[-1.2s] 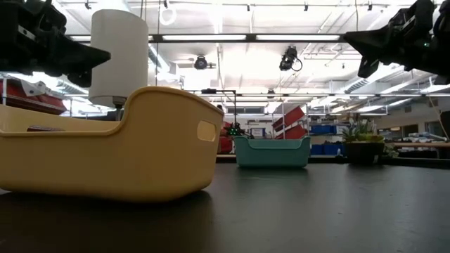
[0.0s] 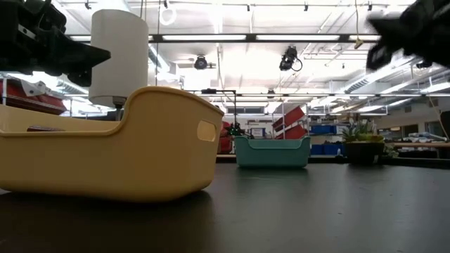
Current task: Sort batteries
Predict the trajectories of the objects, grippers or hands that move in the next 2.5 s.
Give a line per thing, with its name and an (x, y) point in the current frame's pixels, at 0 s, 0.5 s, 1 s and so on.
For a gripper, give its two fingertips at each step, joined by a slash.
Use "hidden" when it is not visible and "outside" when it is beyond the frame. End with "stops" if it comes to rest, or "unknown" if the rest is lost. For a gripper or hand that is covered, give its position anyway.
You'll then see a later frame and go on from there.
right gripper: (368, 18)/(367, 21) (356, 55)/(356, 58) stops

